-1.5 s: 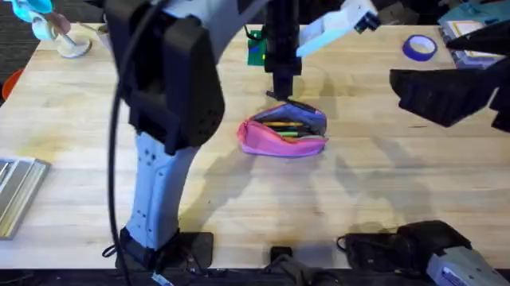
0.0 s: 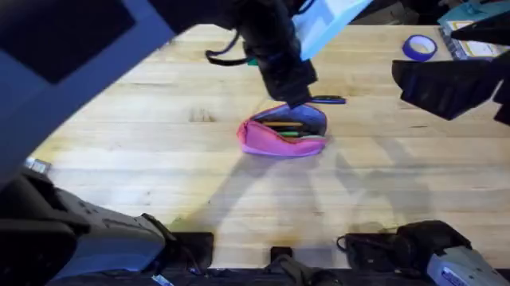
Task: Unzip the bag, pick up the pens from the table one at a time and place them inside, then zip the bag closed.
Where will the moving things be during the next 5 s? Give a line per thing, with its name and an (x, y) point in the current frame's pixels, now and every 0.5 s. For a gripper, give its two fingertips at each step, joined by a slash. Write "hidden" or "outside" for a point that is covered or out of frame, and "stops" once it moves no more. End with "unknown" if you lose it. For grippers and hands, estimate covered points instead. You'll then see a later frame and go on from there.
black pen: (308, 99) (313, 111) (301, 122) (292, 126) stops
robot's left gripper: (301, 97)/(301, 97) (310, 113)/(310, 113) (302, 123)/(302, 123) (281, 129)/(281, 129) (273, 115)/(294, 141) (271, 110)/(293, 138) (254, 85)/(278, 119) (224, 86)/(244, 120) (201, 103)/(222, 135) (197, 125)/(214, 167) (198, 107)/(213, 150)

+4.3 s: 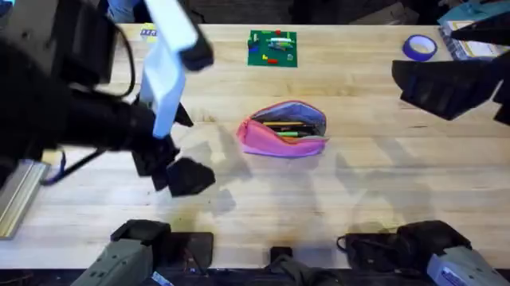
robot's left gripper: (194, 125)/(214, 166) (198, 106)/(214, 148) (199, 112)/(209, 155) (197, 110)/(209, 150) (202, 115)/(211, 153) stops
robot's right gripper: (397, 57)/(454, 29) (395, 61)/(452, 34) (394, 65)/(450, 38) (388, 73)/(440, 47) (340, 92)/(377, 76) (299, 104)/(339, 103) (259, 111)/(302, 117) (224, 115)/(267, 124) (217, 116)/(259, 129) (222, 119)/(260, 132) (223, 119)/(254, 131)

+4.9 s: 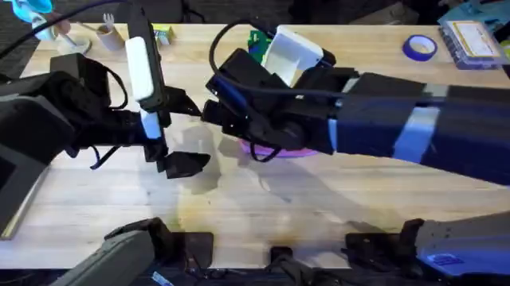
robot's left gripper: (202, 115)/(211, 153) (202, 115)/(211, 153) (202, 115)/(211, 153) (202, 115)/(211, 153) (202, 115)/(211, 153) (201, 112)/(211, 151) (210, 111)/(220, 149) (231, 109)/(236, 143) (250, 119)/(251, 148) (251, 127)/(251, 127) (251, 127)/(251, 127)
robot's right gripper: (220, 119)/(255, 131) (237, 124)/(246, 127) (243, 126)/(243, 126) (242, 124)/(243, 124) (242, 112)/(243, 112) (243, 111)/(243, 111) (243, 111)/(243, 111) (243, 111)/(243, 111) (243, 111)/(243, 111) (243, 111)/(244, 111) (277, 112)/(277, 112)

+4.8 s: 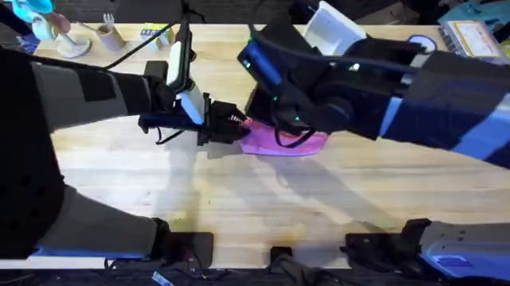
robot's left gripper: (251, 127)/(251, 127) (251, 127)/(251, 127) (251, 127)/(251, 127) (251, 127)/(251, 127) (250, 112)/(252, 144) (228, 104)/(234, 139) (205, 107)/(216, 142) stops
robot's right gripper: (262, 111)/(262, 111) (287, 103)/(287, 103) (289, 94)/(289, 94) (254, 109)/(298, 108) (254, 110)/(298, 108) (250, 120)/(294, 116) (240, 130)/(287, 131) (230, 130)/(275, 136) (227, 130)/(268, 136) (232, 124)/(270, 130) (249, 127)/(259, 128)

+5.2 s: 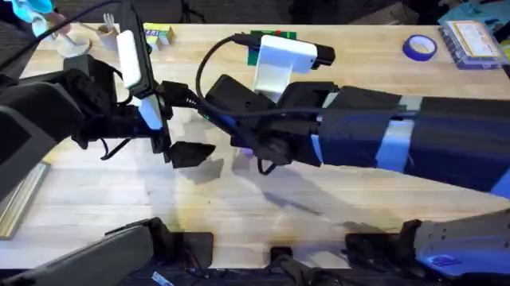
robot's left gripper: (206, 108)/(216, 143) (206, 108)/(216, 143) (207, 107)/(217, 143) (216, 108)/(224, 145) (239, 110)/(242, 145) (251, 119)/(251, 146) (251, 131)/(251, 131) stops
robot's right gripper: (251, 127)/(256, 128) (253, 127)/(253, 127) (252, 118)/(252, 118) (251, 120)/(251, 120) (251, 120)/(251, 120) (251, 120)/(251, 120) (255, 120)/(256, 120) (301, 118)/(301, 118) (337, 110)/(337, 110) (346, 108)/(346, 108) (347, 118)/(347, 119)

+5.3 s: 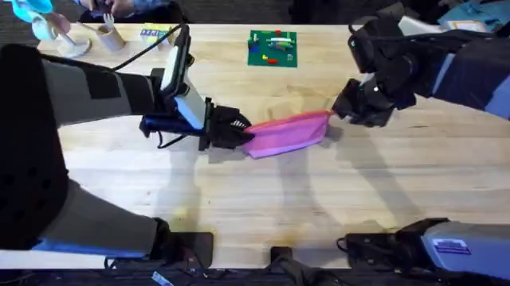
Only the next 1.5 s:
robot's left gripper: (254, 133)/(254, 133) (252, 132)/(252, 132) (252, 117)/(253, 149) (247, 121)/(247, 154)
robot's right gripper: (347, 114)/(354, 118) (359, 96)/(401, 110) (364, 96)/(409, 110) (373, 98)/(422, 106)

